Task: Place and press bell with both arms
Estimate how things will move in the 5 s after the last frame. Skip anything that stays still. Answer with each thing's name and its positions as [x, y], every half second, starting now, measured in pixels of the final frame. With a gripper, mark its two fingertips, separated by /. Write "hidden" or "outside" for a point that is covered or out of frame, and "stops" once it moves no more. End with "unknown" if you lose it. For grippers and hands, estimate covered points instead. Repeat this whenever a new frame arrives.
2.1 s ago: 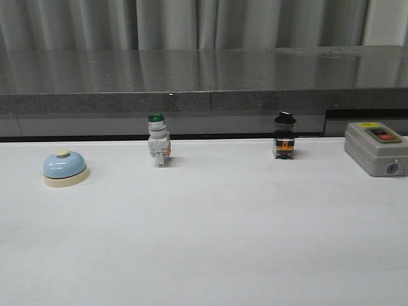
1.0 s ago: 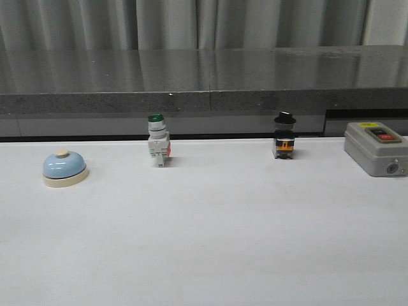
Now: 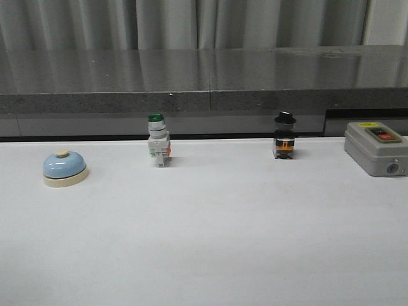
blue bell with cream base: [65, 169] [65, 169] [65, 169] [65, 169] [65, 169] [65, 169] [63, 167] [100, 113] [152, 85] [213, 115] [222, 176]
robot's left gripper: outside outside [18, 120]/[56, 118] [37, 159]/[72, 158] [43, 167]/[76, 166] [45, 172]/[78, 172] [48, 174]/[75, 174] [69, 121]/[94, 119] [150, 81]/[176, 79] [200, 116]/[227, 123] [210, 181]/[236, 194]

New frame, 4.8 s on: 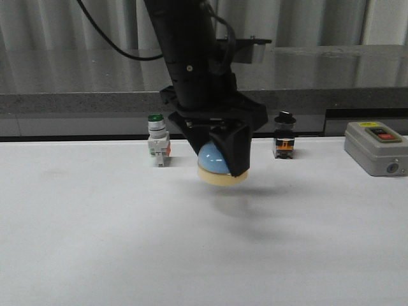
blue bell with cream base: [222, 163] [221, 194] stops
robot's left gripper: [211, 161]/[237, 173] [207, 184]/[240, 201] [206, 153]/[236, 168] [188, 92]/[190, 93] [89, 24]/[89, 24] outside outside outside outside outside outside

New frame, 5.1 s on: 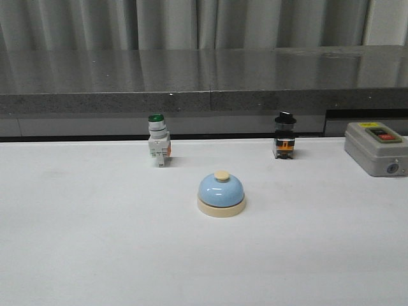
robot's right gripper: outside outside outside outside outside outside outside [315, 80]/[315, 80] [231, 130]/[231, 130] [222, 155]/[222, 155] [225, 171]/[225, 171]

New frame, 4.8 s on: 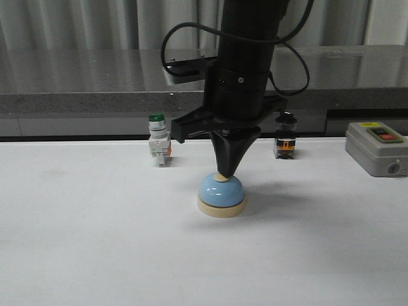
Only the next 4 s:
robot's right gripper: [226, 177]/[226, 177] [231, 125]/[231, 125] [302, 81]/[302, 81] outside outside outside outside outside outside

